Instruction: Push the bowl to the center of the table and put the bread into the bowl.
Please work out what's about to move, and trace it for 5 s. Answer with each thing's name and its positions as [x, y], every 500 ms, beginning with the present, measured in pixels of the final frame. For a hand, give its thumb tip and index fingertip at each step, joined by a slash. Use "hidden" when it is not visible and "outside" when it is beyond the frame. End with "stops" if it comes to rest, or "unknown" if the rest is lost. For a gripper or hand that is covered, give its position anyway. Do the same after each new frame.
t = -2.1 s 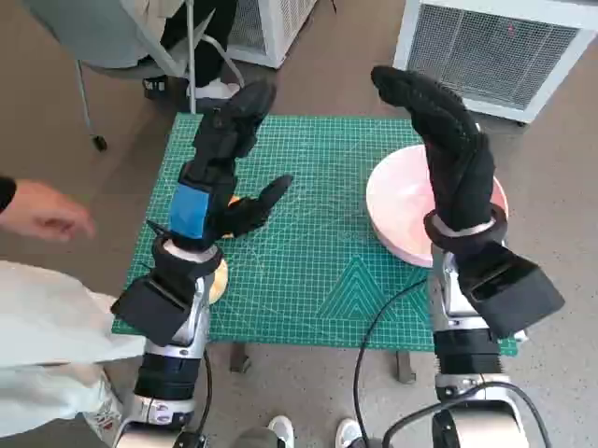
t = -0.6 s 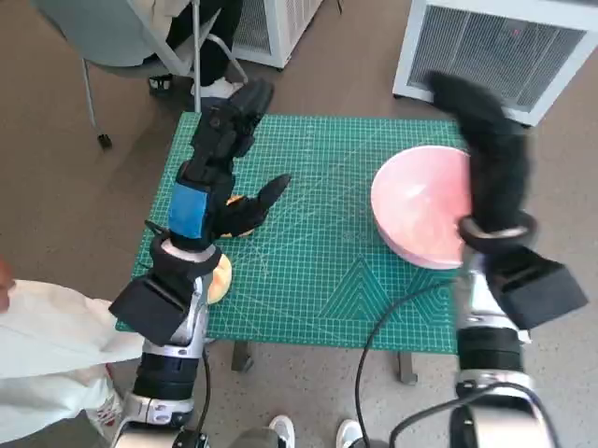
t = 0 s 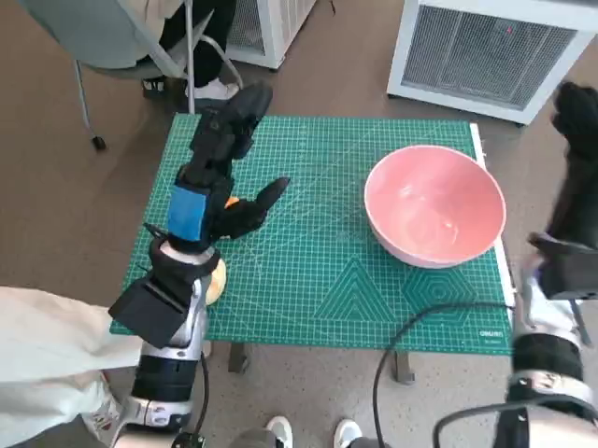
pink bowl: [435, 206] [435, 206] [435, 206] [415, 205] [377, 202] [350, 202] [335, 203] stops
left robot hand: [288, 180]/[269, 88] [286, 182]/[267, 92] [284, 182]/[265, 92] [281, 183]/[262, 94] [278, 183]/[257, 95] [265, 186]/[245, 98] [259, 188]/[238, 100] [224, 188]/[206, 104] [197, 181]/[190, 100] [198, 192]/[210, 120] [206, 205]/[227, 145]
right robot hand: [596, 135]/[564, 88] [592, 163]/[560, 134] [581, 187]/[539, 175] [537, 182]/[499, 174] [499, 168]/[462, 161] [470, 160]/[434, 157] [454, 155]/[417, 153] [461, 118]/[417, 106] [449, 123]/[381, 75] [437, 165]/[349, 92] [438, 184]/[342, 107]

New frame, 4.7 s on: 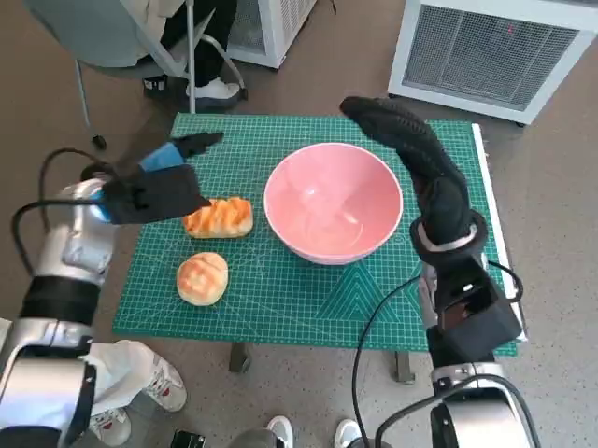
long ridged bread: [218, 217] [218, 217] [218, 217] [218, 217] [218, 217] [216, 217] [214, 193] [249, 138] [300, 131] [316, 185] [329, 213]
left robot hand: [202, 202]/[222, 136] [209, 207]/[230, 150] [212, 222]/[233, 165] [216, 237]/[236, 180] [218, 242]/[239, 189] [219, 242]/[239, 193] [218, 219]/[234, 169] [249, 167]/[271, 109] [294, 156]/[330, 100] [306, 199]/[343, 153] [308, 223]/[350, 173]
right robot hand: [437, 182]/[343, 105] [439, 185]/[342, 109] [441, 187]/[344, 111] [442, 189]/[345, 112] [443, 189]/[346, 113] [443, 189]/[348, 112] [448, 191]/[353, 114] [452, 191]/[359, 114] [454, 190]/[361, 115] [459, 190]/[366, 116] [462, 190]/[368, 118]

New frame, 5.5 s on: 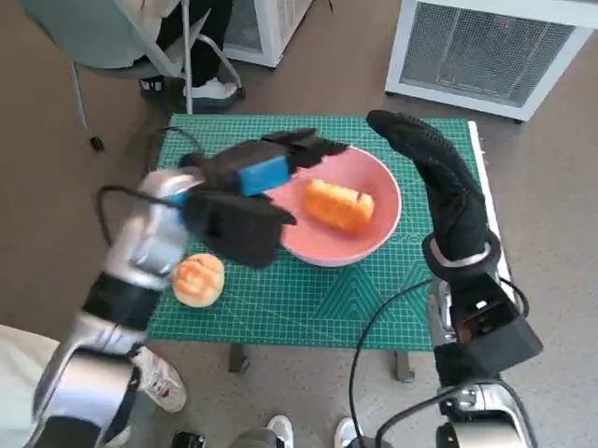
long ridged bread: [338, 205] [334, 220] [331, 230] stops
round bread bun: [203, 278] [203, 278] [203, 278] [203, 278] [203, 278] [201, 275] [196, 263] [191, 223] [227, 176] [302, 154] [312, 183]
left robot hand: [295, 221]/[348, 147] [225, 252]/[269, 173] [181, 280]/[220, 200] [187, 299]/[224, 225] [204, 306]/[239, 239] [210, 301]/[240, 247] [207, 287]/[231, 248] [207, 246]/[226, 209] [243, 200]/[262, 162] [312, 178]/[340, 143] [312, 202]/[356, 161]

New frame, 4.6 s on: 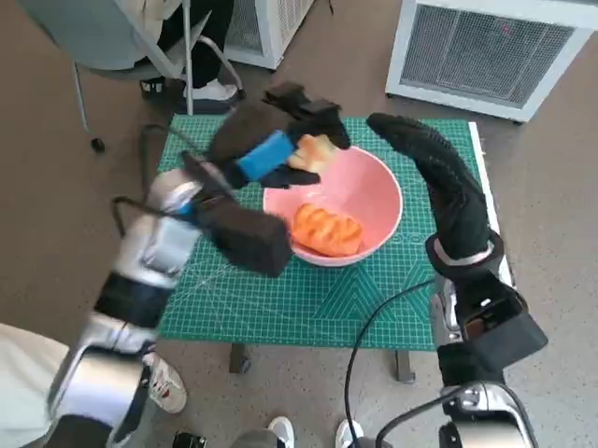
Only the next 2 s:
round bread bun: [310, 155] [312, 189] [351, 195] [349, 203] [349, 203]
left robot hand: [320, 179]/[348, 146] [310, 207]/[358, 165] [329, 201]/[360, 126] [313, 156]/[309, 63] [294, 171]/[277, 73]
right robot hand: [462, 192]/[368, 119] [467, 191]/[377, 118] [472, 191]/[384, 117] [477, 189]/[388, 113] [489, 175]/[391, 93]

